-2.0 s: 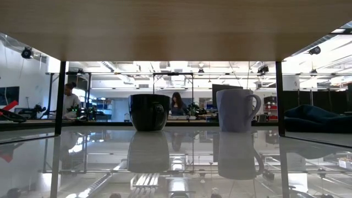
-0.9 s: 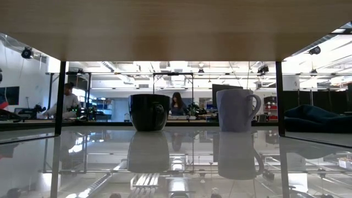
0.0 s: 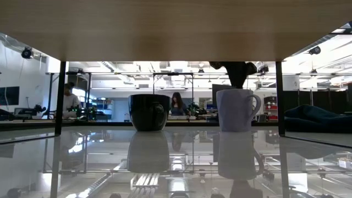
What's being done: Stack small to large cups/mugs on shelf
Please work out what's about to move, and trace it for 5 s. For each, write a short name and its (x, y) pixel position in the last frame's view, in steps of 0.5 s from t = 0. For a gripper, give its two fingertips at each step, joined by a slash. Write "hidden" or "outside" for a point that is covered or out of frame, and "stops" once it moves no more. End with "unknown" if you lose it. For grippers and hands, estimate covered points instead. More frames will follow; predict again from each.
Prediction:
lavender mug: (237, 110) (237, 110) (237, 110) (229, 108) (223, 107) (205, 106) (198, 107) (192, 101) (196, 108) (196, 112) (196, 112)
left gripper: outside outside outside outside (141, 68)/(144, 67) (141, 67)/(145, 66) (141, 66)/(145, 65) (141, 65)/(145, 64) (141, 66)/(145, 64) (141, 68)/(144, 66) (137, 75)/(140, 74)
right gripper: (234, 87)/(240, 91) (235, 99)/(241, 102) (237, 105)/(242, 106) (232, 102)/(236, 103) (228, 101)/(232, 103) (213, 100)/(217, 102) (207, 101)/(211, 102) (200, 96)/(204, 97) (203, 100)/(207, 102) (201, 101)/(206, 103) (195, 99)/(202, 101)

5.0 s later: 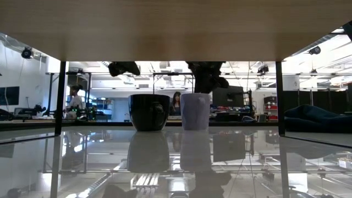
wide black mug: (149, 112) (149, 112) (148, 112) (142, 111) (123, 111) (112, 113) (107, 113) stops
left gripper: (137, 75)/(140, 74) (136, 95)/(142, 92) (135, 107)/(142, 104) (130, 107)/(134, 105) (115, 107)/(119, 106) (106, 110)/(110, 108) (102, 109)/(107, 107) (101, 107)/(107, 105) outside outside outside
right gripper: (195, 99)/(202, 101) (190, 79)/(196, 81) (189, 68)/(194, 71) (191, 72)/(197, 75) (192, 72)/(198, 75) (193, 73)/(199, 75) (196, 74)/(202, 76) (200, 75)/(207, 78) (198, 83)/(205, 85) (196, 90)/(203, 93) (195, 97)/(201, 100)

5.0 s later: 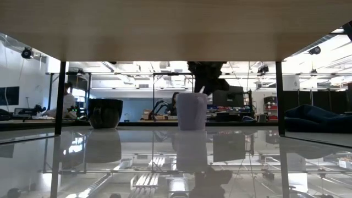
lavender mug: (192, 111) (179, 111) (179, 111) (179, 111) (175, 110) (165, 105) (150, 79) (141, 50) hidden hidden hidden
left gripper: outside outside (147, 77)/(151, 70) (164, 94)/(169, 89) (163, 103)/(168, 101) (157, 98)/(161, 96) (148, 90)/(152, 88) outside outside outside outside
right gripper: (195, 97)/(201, 100) (182, 95)/(190, 99) (191, 71)/(198, 74) outside outside outside outside outside outside outside outside

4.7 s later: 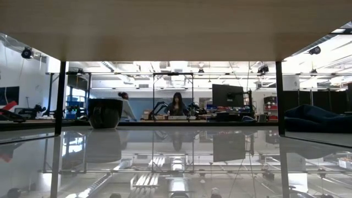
left gripper: outside outside outside outside outside outside outside (98, 69)/(103, 68) (95, 79)/(101, 77) (90, 92)/(97, 90) (85, 106)/(92, 105)

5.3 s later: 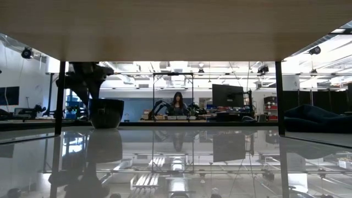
wide black mug: (106, 113) (110, 110) (109, 92) hidden hidden hidden hidden hidden hidden hidden hidden
left gripper: (91, 109)/(95, 107) (95, 106)/(99, 104) (95, 89)/(99, 87) outside outside outside outside outside outside outside outside

